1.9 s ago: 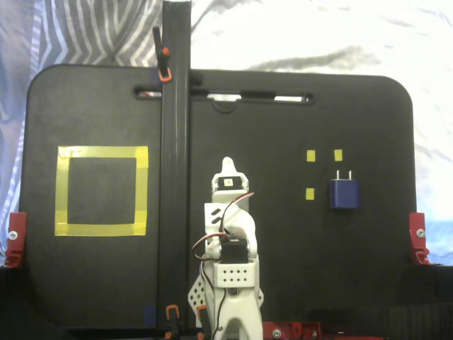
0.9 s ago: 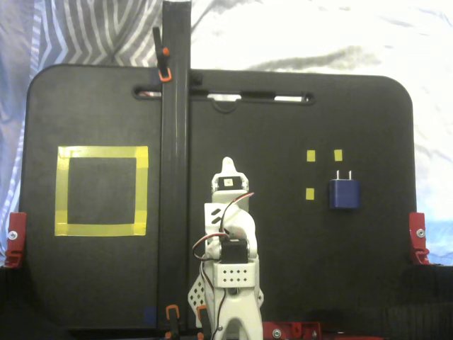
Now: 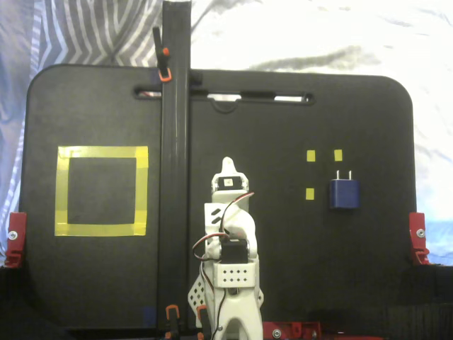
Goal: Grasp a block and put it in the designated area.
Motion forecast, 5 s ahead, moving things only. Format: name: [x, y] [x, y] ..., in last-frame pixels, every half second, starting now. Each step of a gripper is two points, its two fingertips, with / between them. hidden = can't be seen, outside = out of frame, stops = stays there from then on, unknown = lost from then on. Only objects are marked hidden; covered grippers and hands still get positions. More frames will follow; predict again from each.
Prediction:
white robot gripper: [227, 158]/[227, 161] [227, 153]/[228, 155] [227, 148]/[229, 149] [226, 142]/[230, 143] [236, 157]/[241, 159] [278, 190]/[283, 191] [308, 192]/[314, 193] [338, 195]/[344, 195] [347, 196]/[363, 196] [327, 195]/[364, 196] [317, 194]/[365, 196]

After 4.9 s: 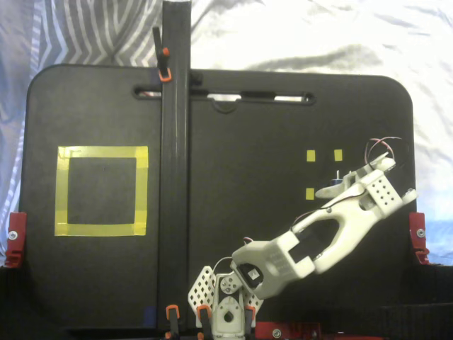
blue plug charger: [344, 192] [344, 192] [351, 192] [348, 191] [341, 180] hidden hidden hidden hidden hidden hidden
white robot gripper: [316, 194]/[365, 196] [317, 193]/[365, 195] [331, 194]/[366, 195] [327, 193]/[362, 193] [321, 183]/[356, 180] [276, 169]/[309, 160] [232, 154]/[261, 141] [188, 147]/[214, 130] [146, 176]/[167, 153] [116, 197]/[135, 171] [105, 203]/[127, 178]

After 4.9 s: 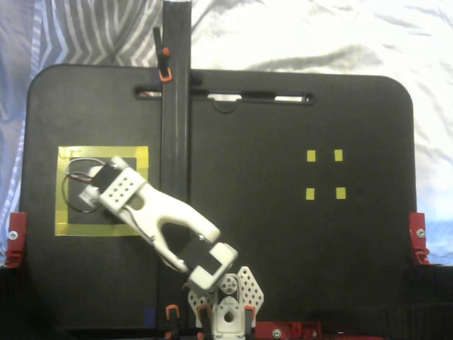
white robot gripper: [106, 204]/[127, 178] [102, 199]/[127, 178] [99, 195]/[127, 178] [99, 189]/[126, 173] [103, 183]/[124, 165] [107, 178]/[121, 157] [158, 125]/[169, 115] [200, 103]/[207, 102] [227, 109]/[229, 113] [238, 121]/[238, 127] [225, 142]/[225, 146]

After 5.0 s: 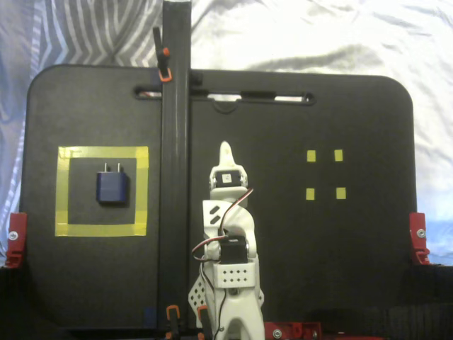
white robot gripper: [225, 142]/[225, 146] [224, 157]/[224, 160] stops

